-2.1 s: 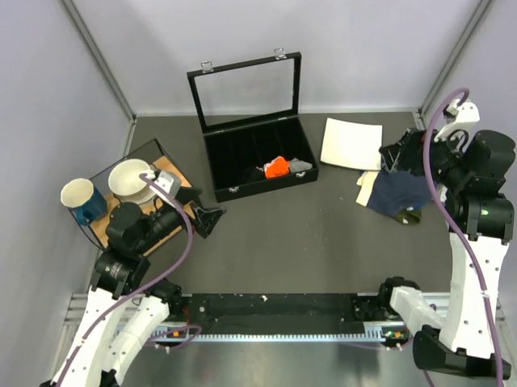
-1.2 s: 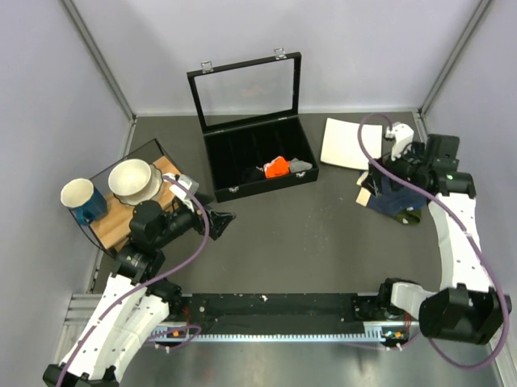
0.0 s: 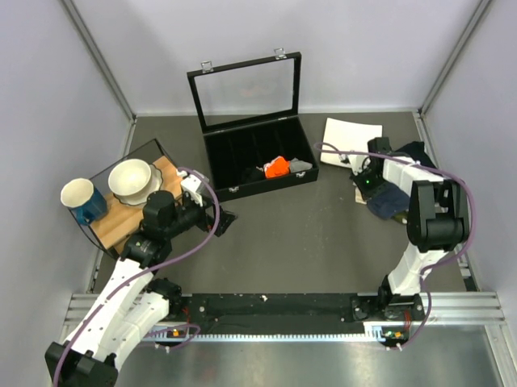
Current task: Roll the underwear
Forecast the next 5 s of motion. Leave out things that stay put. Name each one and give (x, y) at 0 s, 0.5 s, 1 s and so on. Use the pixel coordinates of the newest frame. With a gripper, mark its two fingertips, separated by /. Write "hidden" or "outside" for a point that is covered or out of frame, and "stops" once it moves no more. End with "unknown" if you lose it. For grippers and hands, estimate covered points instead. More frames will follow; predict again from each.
navy underwear with cream waistband: (389, 194) (361, 205) (316, 221) (313, 231) (314, 233) (312, 237) (296, 244) (300, 232) (300, 231) (299, 234) (296, 245)
robot's left gripper: (216, 201)/(236, 214) (218, 203)/(238, 217) (232, 209)/(245, 227) (263, 230)/(275, 254) (282, 214)/(294, 234) (286, 230)/(286, 230) (277, 252)/(277, 252) (268, 199)/(276, 203) (218, 176)/(241, 193) (214, 205)/(235, 221) (216, 205)/(237, 222)
robot's right gripper: (364, 198)/(365, 198) (344, 194)/(344, 194) (306, 212)/(306, 212) (307, 219)/(307, 219) (310, 218)/(310, 218) (319, 217)/(319, 217) (319, 238)/(319, 237) (320, 203)/(327, 196) (311, 247)/(306, 228) (315, 266)/(309, 255) (308, 286)/(305, 282)

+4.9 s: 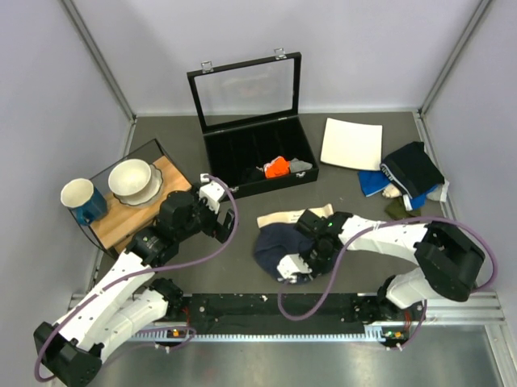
robot's left gripper: (216, 205)/(237, 222) (232, 215)/(250, 226) (249, 228)/(261, 230) (254, 223)/(263, 225) (262, 222)/(262, 222) (260, 199)/(263, 200) (218, 187)/(243, 196) (238, 236)/(255, 238) (253, 219)/(265, 220) (257, 223)/(258, 223) (260, 221)/(260, 221)
robot's right gripper: (311, 277)/(309, 275) (304, 240)/(303, 231) (330, 228)/(332, 225) (335, 227)/(338, 223) (335, 227)/(338, 223) (334, 224)/(338, 218) (329, 243)/(327, 213) (315, 239)/(314, 214) stops

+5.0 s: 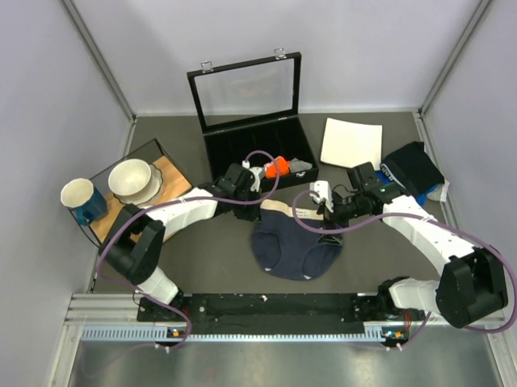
navy underwear with cream waistband: (296, 240) (304, 245) (310, 247) (313, 246) stops
robot's left gripper: (261, 220)/(261, 220) (287, 222)/(287, 222) (314, 228)/(314, 228) (325, 233)/(325, 233) (331, 234)/(331, 234) (335, 231)/(335, 231) (321, 231)/(328, 233) (289, 225)/(295, 227) (287, 229)/(293, 231) (289, 228)/(295, 230) (302, 219)/(306, 221)
robot's right gripper: (317, 240)/(317, 213) (320, 235)/(322, 208) (324, 230)/(329, 203) (329, 226)/(336, 200) (330, 226)/(338, 200) (332, 225)/(340, 199) (335, 224)/(345, 200) (326, 221)/(340, 210) (327, 210)/(333, 208) (327, 214)/(332, 212) (329, 213)/(329, 213)

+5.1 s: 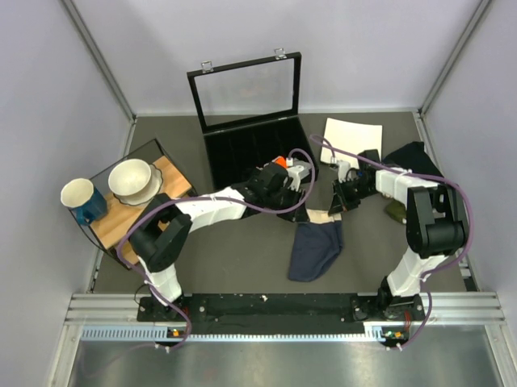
navy underwear with cream waistband: (315, 245) (315, 245) (315, 244) (315, 244) (314, 244) (313, 244) (313, 244) (301, 239) (289, 234) stops
robot's left gripper: (304, 219)/(309, 220) (310, 216)/(314, 217) (305, 219)/(308, 220) (297, 201)/(305, 204) (270, 232)/(279, 234) (282, 270)/(292, 271) (291, 272)/(294, 272) (265, 251)/(265, 251) (244, 235)/(246, 234) (235, 232)/(240, 232) (239, 224)/(251, 235)
robot's right gripper: (329, 213)/(329, 213) (334, 210)/(334, 210) (336, 210)/(336, 210) (333, 202)/(344, 194) (331, 227)/(331, 199) (328, 246)/(324, 219) (328, 247)/(325, 220) (329, 249)/(325, 221) (330, 260)/(319, 234) (324, 247)/(310, 229) (321, 238)/(314, 230)

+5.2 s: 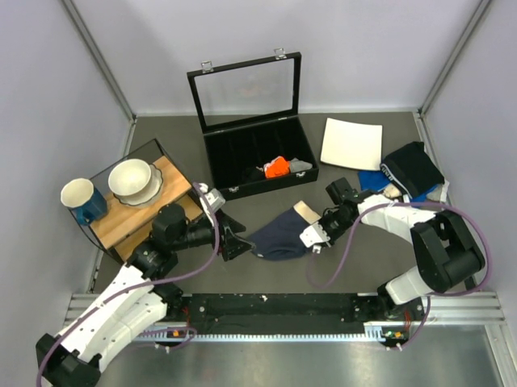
navy underwear with cream waistband: (287, 234) (289, 238) (291, 240) (292, 241) (292, 241) (292, 241) (293, 240) (294, 238) (296, 239) (297, 240) (296, 244)
robot's left gripper: (246, 228)/(255, 244) (269, 248)/(270, 274) (285, 266)/(282, 292) (299, 258)/(298, 282) (300, 260)/(300, 280) (305, 265)/(305, 275) (300, 264)/(300, 264) (294, 253)/(294, 253) (288, 245)/(288, 245) (288, 253)/(288, 255) (295, 228)/(298, 237)
robot's right gripper: (320, 237)/(316, 232) (325, 251)/(324, 249) (328, 263)/(320, 246) (334, 265)/(325, 249) (333, 260)/(324, 243) (330, 255)/(324, 245) (328, 252)/(328, 251) (321, 241)/(321, 241) (319, 240)/(319, 239) (321, 248)/(321, 247) (327, 260)/(327, 259)

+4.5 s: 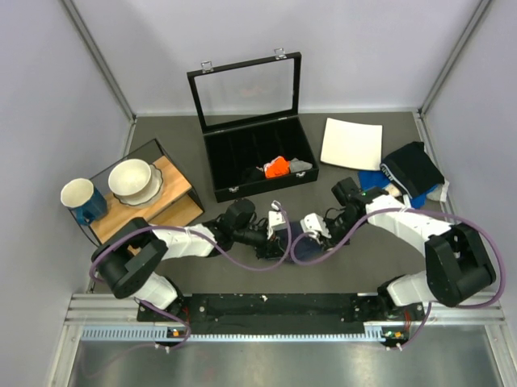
robot's left gripper: (288, 253)/(288, 255) (295, 227)/(299, 236) (319, 229)/(321, 232) (322, 236)/(324, 239) (322, 235)/(325, 237) (309, 221)/(316, 224) (299, 221)/(305, 224) (292, 229)/(298, 233) (274, 215)/(284, 219) (283, 230)/(291, 234) (300, 232)/(307, 235)
robot's right gripper: (321, 249)/(321, 248) (327, 260)/(327, 259) (326, 257)/(326, 256) (324, 252)/(324, 252) (319, 242)/(319, 241) (318, 235)/(318, 235) (317, 233)/(317, 232) (315, 225)/(315, 225) stops

